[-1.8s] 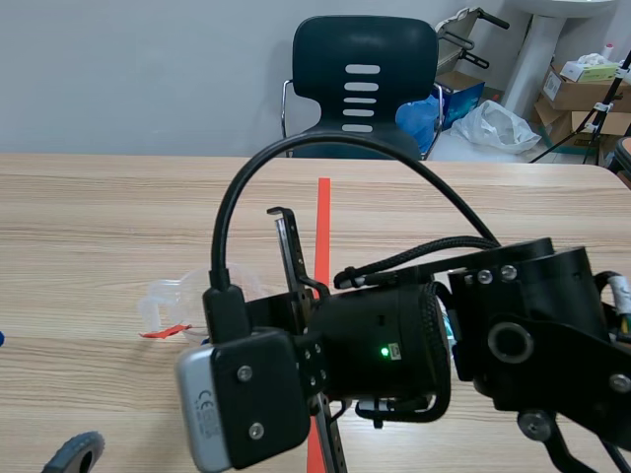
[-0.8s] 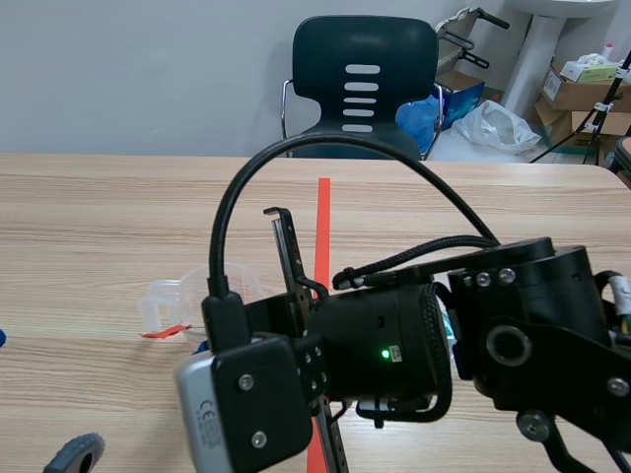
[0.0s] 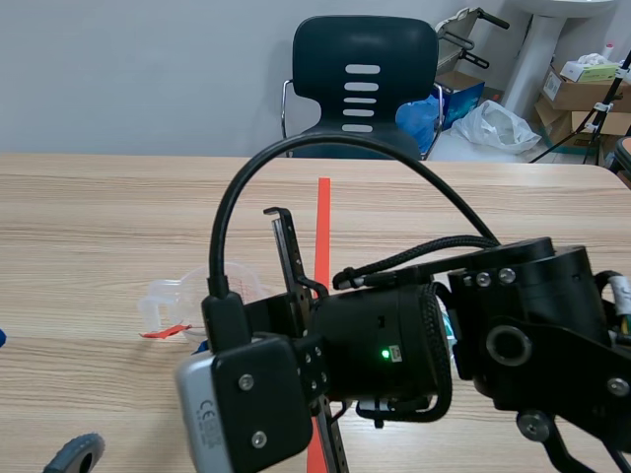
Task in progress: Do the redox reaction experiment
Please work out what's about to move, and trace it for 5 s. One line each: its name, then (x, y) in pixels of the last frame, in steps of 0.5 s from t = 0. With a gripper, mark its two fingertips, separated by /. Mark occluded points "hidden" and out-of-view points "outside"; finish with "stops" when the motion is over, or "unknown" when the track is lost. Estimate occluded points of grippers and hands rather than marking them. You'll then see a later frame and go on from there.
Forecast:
robot's right gripper: (202, 363)/(202, 362) (201, 365)/(200, 363) (212, 411)/(200, 352) (198, 399)/(183, 347) (248, 319)/(229, 232) (264, 320)/(241, 221) (248, 340)/(225, 259) (204, 352)/(182, 275) (171, 347)/(152, 278) (159, 330)/(151, 304) (153, 321)/(152, 318)

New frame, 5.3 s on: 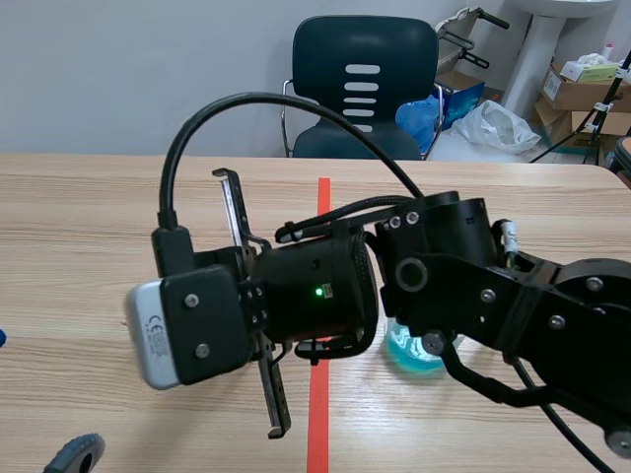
metal plate with red tape tab: (195, 329) (213, 311) (220, 268) (221, 240) (222, 212) (225, 188) (230, 169) (234, 154) stops
robot's right gripper: (149, 317)/(148, 314) (186, 273)/(186, 271) (207, 209)/(207, 206) (221, 163)/(222, 161) (200, 118)/(201, 116) (238, 53)/(239, 51) (247, 44)/(248, 42) stops

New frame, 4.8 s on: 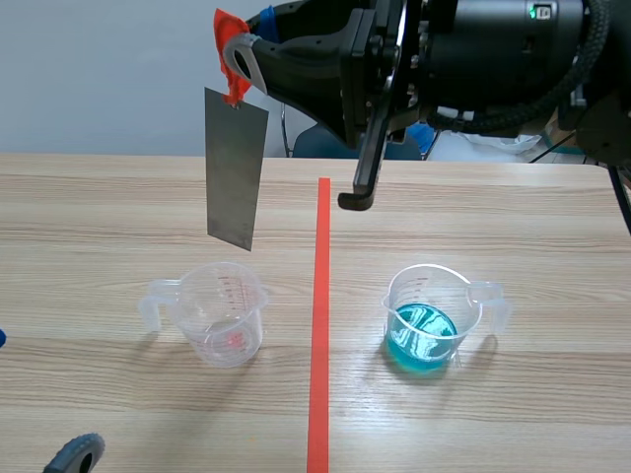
metal plate with red tape tab: (234, 154) (234, 154) (234, 154) (274, 150) (342, 143) (411, 137) (456, 153) (478, 175) (481, 187) (475, 195) (474, 194)
robot's right gripper: (247, 44)/(248, 42) (247, 44)/(248, 42) (247, 44)/(248, 42) (247, 44)/(248, 42) (321, 32)/(322, 30) (455, 1)/outside (509, 23)/(510, 20) (514, 67)/(514, 65) (517, 82)/(518, 80) stops

